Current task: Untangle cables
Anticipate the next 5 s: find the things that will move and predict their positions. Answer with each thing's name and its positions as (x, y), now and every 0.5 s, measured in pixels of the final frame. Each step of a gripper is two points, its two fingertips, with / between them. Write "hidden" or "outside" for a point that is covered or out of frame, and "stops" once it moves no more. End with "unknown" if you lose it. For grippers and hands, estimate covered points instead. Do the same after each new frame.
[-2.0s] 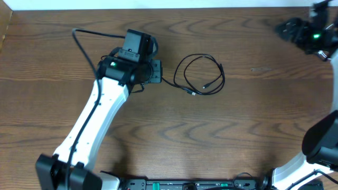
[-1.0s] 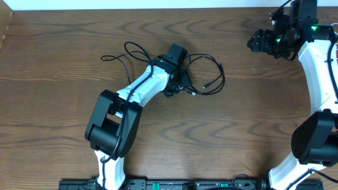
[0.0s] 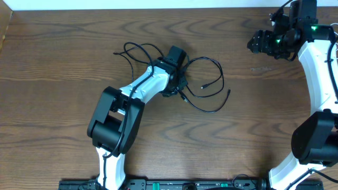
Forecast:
long black USB cable: (169, 78) (171, 81) (172, 82) (170, 82) (170, 82) (169, 86) (169, 90) stops
short black USB cable: (202, 77) (198, 80) (196, 81) (194, 81) (191, 80) (214, 77) (237, 74) (293, 69) (325, 96) hidden (334, 96)
robot's left gripper: (178, 88)/(178, 87) (174, 71)/(175, 70) (179, 73)/(180, 73) (175, 71)/(176, 71) (175, 71)/(176, 71) (175, 71)/(176, 71) (172, 71)/(180, 71) stops
robot's right gripper: (248, 45)/(266, 49) (245, 45)/(265, 49) (208, 69)/(223, 68) (217, 69)/(217, 69) (205, 77)/(213, 76) (205, 76)/(206, 76) (239, 73)/(239, 73) (334, 23)/(334, 23) outside outside outside

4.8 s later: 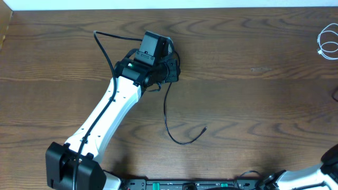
long black USB cable: (169, 92) (169, 92) (168, 92) (166, 91) (165, 91) (165, 91) (168, 99) (179, 116) (186, 126) (182, 126) (181, 126)
robot's left gripper: (172, 71)/(180, 71) (172, 71)/(180, 71) (170, 70)/(178, 71) (116, 69)/(127, 67) (116, 71)/(129, 69) (143, 68)/(154, 70) (152, 82)/(153, 82) (177, 112)/(184, 113) (166, 102)/(184, 109) (107, 82)/(130, 79) (103, 82)/(127, 78)
robot's right gripper: outside outside outside (244, 27)/(263, 33) (190, 50)/(212, 52) (207, 54)/(229, 58) (209, 55)/(231, 59) (211, 60)/(233, 64) (201, 72)/(223, 75) (167, 99)/(188, 97) (166, 110)/(187, 109)

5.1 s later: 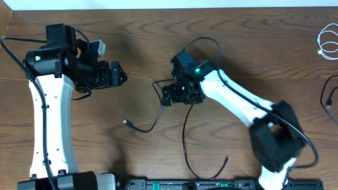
long black USB cable: (181, 126) (181, 126) (180, 126) (175, 123) (158, 115) (155, 112) (160, 110) (178, 112) (192, 109) (232, 84) (280, 53)
robot's right gripper: (163, 103)/(184, 102) (160, 119)/(181, 116) (169, 124)/(192, 121) (151, 122)/(172, 121) (141, 113)/(161, 112) (137, 105)/(155, 104) (159, 109)/(163, 109) (175, 111)/(175, 111) (189, 97)/(189, 97) (243, 59)/(243, 59) outside

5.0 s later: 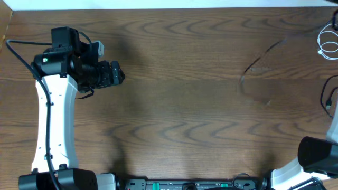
long black USB cable: (280, 53) (288, 61) (275, 89) (274, 84) (274, 84) (274, 84) (274, 76) (278, 57) (292, 59) (304, 59) (296, 50)
robot's right gripper: outside (318, 32)/(318, 32) (280, 63)/(298, 67) (249, 55)/(265, 59) (240, 70)/(257, 75) (240, 90)/(253, 96) (246, 87)/(246, 87) (278, 41)/(278, 41) (335, 33)/(335, 33) (332, 28)/(332, 28) (307, 16)/(307, 16)

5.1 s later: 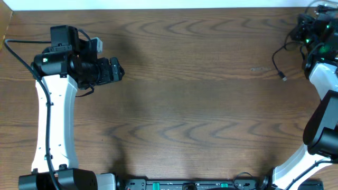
long black USB cable: (295, 49) (292, 46) (301, 49) (297, 54) (299, 59) (300, 62) stops
robot's right gripper: (300, 14)/(300, 14) (283, 31)/(283, 31) (291, 46)/(299, 58) (295, 26)/(305, 35) (299, 27)/(316, 36) (287, 56)/(302, 72) (297, 76)/(310, 97) (269, 57)/(289, 64) (244, 76)/(265, 75) (239, 91)/(263, 79) (231, 123)/(256, 102)

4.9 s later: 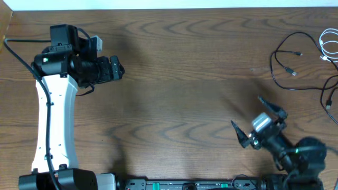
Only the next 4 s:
robot's left gripper: (99, 75)/(123, 70) (100, 75)/(123, 70) (100, 75)/(123, 70) (99, 75)/(123, 70) (97, 68)/(123, 68) (98, 93)/(125, 94) (98, 106)/(124, 105) stops

